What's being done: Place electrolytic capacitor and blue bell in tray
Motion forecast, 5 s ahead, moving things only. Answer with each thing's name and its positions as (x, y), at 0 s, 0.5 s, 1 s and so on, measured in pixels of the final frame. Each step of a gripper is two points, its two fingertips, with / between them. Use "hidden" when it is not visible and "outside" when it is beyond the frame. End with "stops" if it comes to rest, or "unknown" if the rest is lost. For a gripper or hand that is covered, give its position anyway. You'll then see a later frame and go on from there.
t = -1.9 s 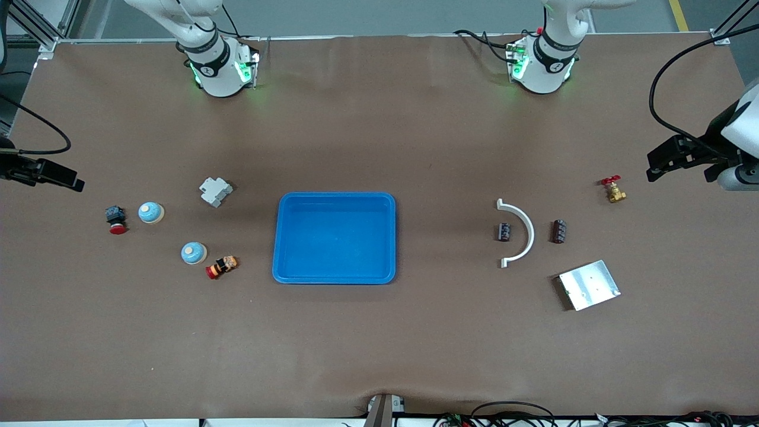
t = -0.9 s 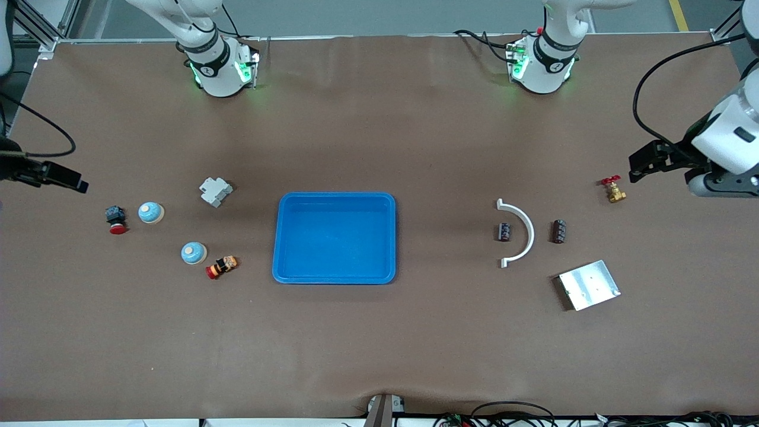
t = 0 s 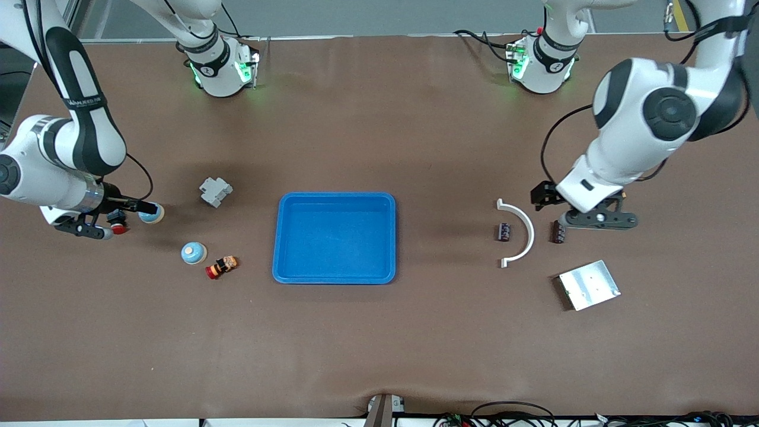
blue bell: (151, 212) (151, 212) (151, 212) (151, 212) (151, 212) (151, 214) (155, 216) (230, 215) (279, 215) (300, 220) (305, 224)
black electrolytic capacitor: (504, 231) (504, 231) (504, 231) hidden hidden hidden hidden hidden hidden (479, 238) (443, 243)
robot's left gripper: (538, 208)/(578, 210) (501, 211)/(536, 213) (493, 219)/(527, 221) (489, 226)/(521, 228) (485, 228)/(516, 231) (486, 229)/(516, 233) (493, 232)/(511, 234) (498, 234)/(509, 234) (503, 240)/(513, 235) (481, 244)/(487, 236) (438, 245)/(441, 234)
robot's right gripper: (125, 204)/(154, 210) (128, 207)/(156, 213) (135, 208)/(163, 214) (136, 208)/(163, 214) (138, 209)/(164, 214) (142, 210)/(162, 213) (146, 215)/(168, 216) (218, 217)/(240, 218) (283, 209)/(304, 214) (286, 211)/(308, 218) (274, 214)/(302, 225)

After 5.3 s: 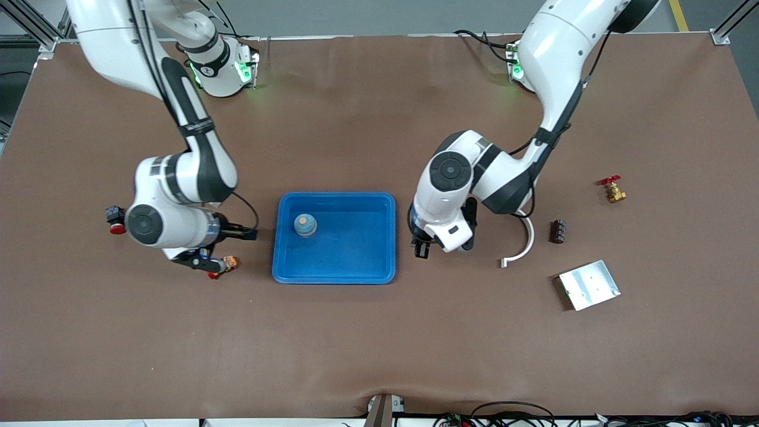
blue bell: hidden (193, 253) (193, 253) (193, 253) (194, 253) (195, 253) (196, 253) (215, 249) (271, 245) (297, 248) (302, 252)
black electrolytic capacitor: (421, 248) (398, 251) (384, 250) (371, 248) stops
robot's left gripper: (418, 249)/(420, 238) (397, 256)/(397, 245) (380, 252)/(381, 241) (371, 253)/(372, 243) (370, 257)/(371, 247) (370, 258)/(371, 248) (369, 258)/(370, 248) (365, 265)/(369, 238) (384, 269)/(391, 238) (429, 261)/(448, 235) (476, 245)/(504, 225)
robot's right gripper: (223, 225)/(253, 232) (171, 243)/(205, 238) (165, 253)/(197, 245) (171, 254)/(203, 248) (178, 254)/(208, 249) (181, 255)/(210, 249) (185, 254)/(206, 250) (202, 249)/(224, 248) (264, 238)/(285, 244) (289, 243)/(309, 250) (286, 243)/(313, 255)

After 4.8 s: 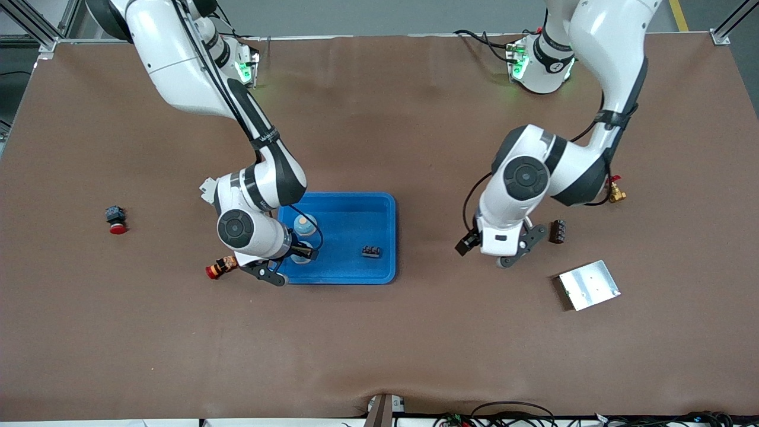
robot's left gripper: (465, 249)/(491, 227) (496, 241)/(527, 226) (516, 235)/(551, 230) (546, 233)/(581, 235) (553, 226)/(586, 231) (546, 225)/(577, 230) (542, 227)/(573, 232) (546, 230)/(576, 234) (552, 232)/(570, 235) (563, 235)/(573, 235) (564, 240)/(573, 235)
robot's right gripper: (289, 243)/(313, 253) (274, 245)/(302, 257) (166, 237)/(200, 244) (58, 190)/(98, 193) (24, 176)/(75, 179) (39, 177)/(88, 180) (35, 177)/(83, 181) (30, 176)/(76, 181) (23, 176)/(70, 181) stops

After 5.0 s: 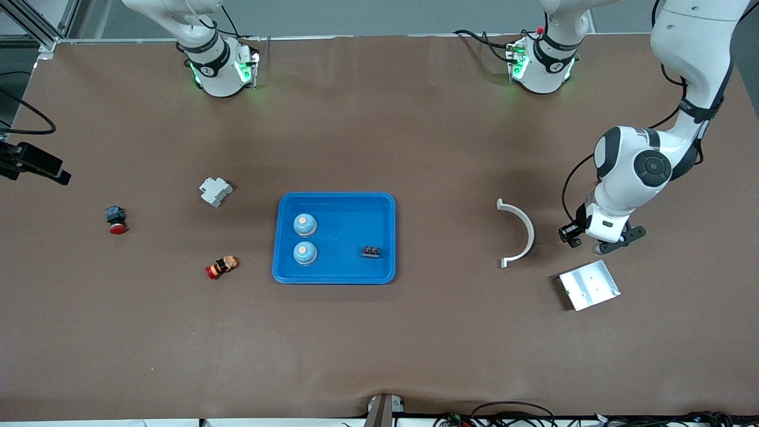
black electrolytic capacitor: (572, 236) (544, 234) (489, 224) (452, 224) (414, 224) (388, 223) (377, 221) (368, 219) stops
robot's left gripper: (564, 240)/(573, 235) (535, 240)/(541, 232) (481, 230)/(485, 219) (437, 223)/(438, 212) (405, 228)/(405, 217) (386, 231)/(386, 221) (376, 229)/(377, 220) (367, 225)/(368, 216) (364, 222)/(365, 213) (366, 224)/(367, 215) (365, 235)/(367, 211)

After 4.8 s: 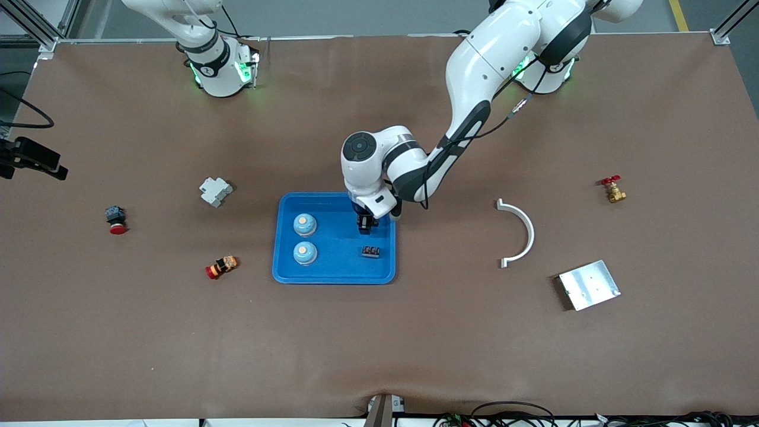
robot's left gripper: (366, 231)/(368, 212) (373, 244)/(376, 215) (405, 254)/(414, 223) (451, 254)/(467, 225) (516, 256)/(541, 233) (570, 242)/(608, 234) (608, 235)/(649, 235) (609, 234)/(651, 233) (624, 218)/(668, 219) (621, 200)/(667, 201) (622, 193)/(670, 194)

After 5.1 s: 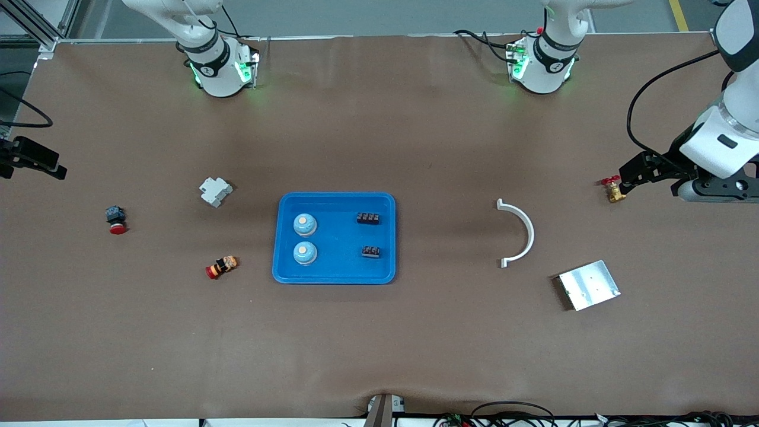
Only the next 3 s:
robot's left gripper: (623, 191)/(671, 192) (620, 188)/(668, 190) (632, 176)/(683, 178) (633, 157)/(685, 160) (637, 148)/(689, 152) stops

